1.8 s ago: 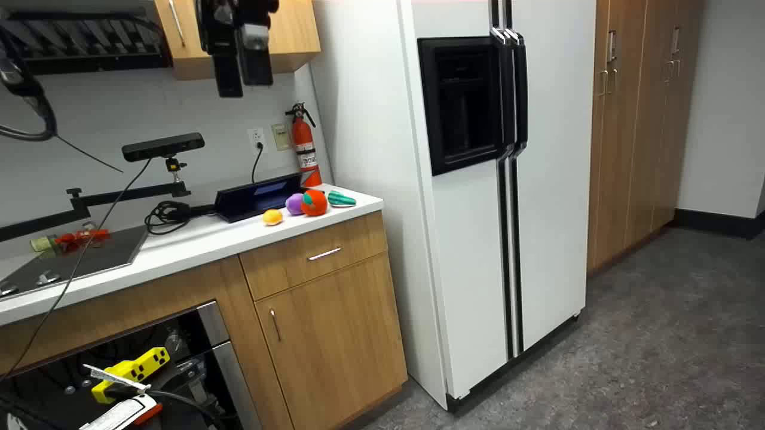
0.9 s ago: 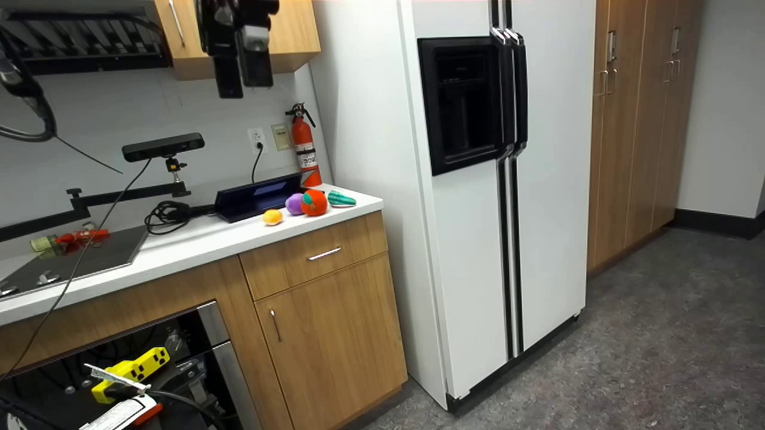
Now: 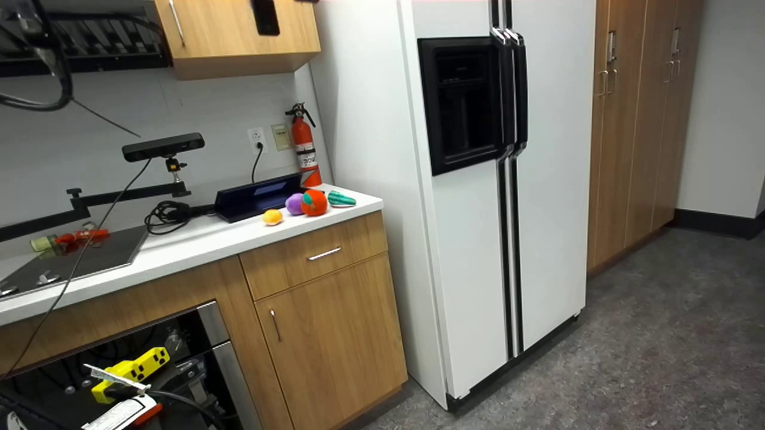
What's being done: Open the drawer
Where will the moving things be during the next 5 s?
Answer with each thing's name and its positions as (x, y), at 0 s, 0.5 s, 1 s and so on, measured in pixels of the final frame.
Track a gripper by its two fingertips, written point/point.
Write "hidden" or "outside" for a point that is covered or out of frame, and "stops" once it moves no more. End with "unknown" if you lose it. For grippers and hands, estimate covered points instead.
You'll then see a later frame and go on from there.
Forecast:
gripper: outside/(271, 31) outside outside/(327, 13) (387, 92)/(347, 102) (379, 122)/(340, 127) (388, 164)/(351, 160) (363, 212)/(334, 200) (365, 212)/(336, 199) (379, 235)/(349, 223) (370, 245)/(342, 232) (363, 243)/(336, 230)

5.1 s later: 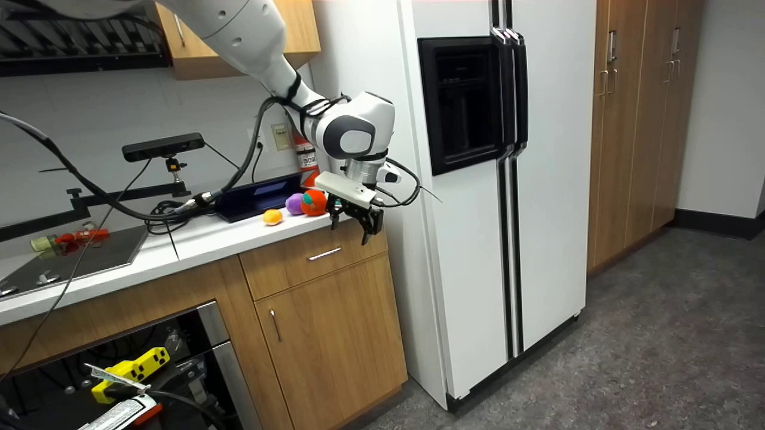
wooden drawer with metal handle: (314, 254) (314, 254) (314, 254) (314, 254) (314, 254) (314, 254) (316, 255) (321, 260) (325, 264) stops
gripper: (364, 244)/(336, 230) (366, 255)/(339, 242) (365, 264)/(340, 249) (360, 260)/(336, 245) (357, 262)/(335, 246) (354, 265)/(333, 249) (356, 269)/(334, 253) (367, 278)/(343, 262) (362, 273)/(336, 258) (350, 238)/(322, 227) (326, 227)/(305, 220)

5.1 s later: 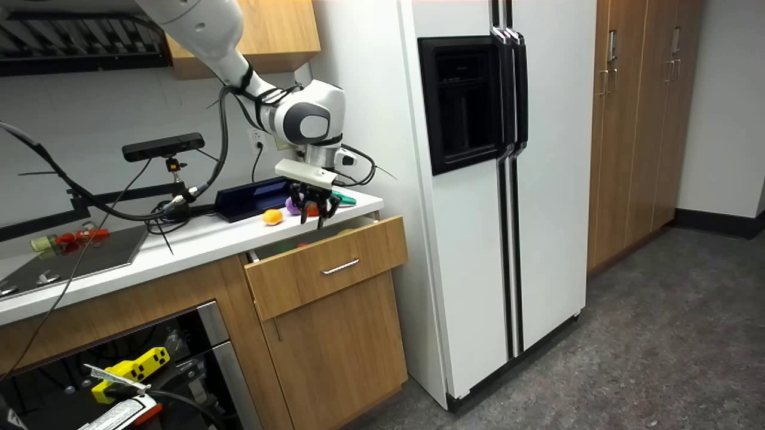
wooden drawer with metal handle: (326, 265) (326, 265) (327, 266) (336, 274) (345, 282) (353, 289) (358, 292) (362, 296) stops
gripper: (321, 228)/(305, 223) (311, 240)/(311, 240) (315, 250)/(314, 250) (328, 253)/(328, 253) (358, 259)/(358, 259) (387, 263)/(386, 263) (397, 266)/(397, 266) (408, 268)/(408, 268) (413, 262)/(413, 262) (383, 230)/(383, 230) (363, 214)/(350, 213)

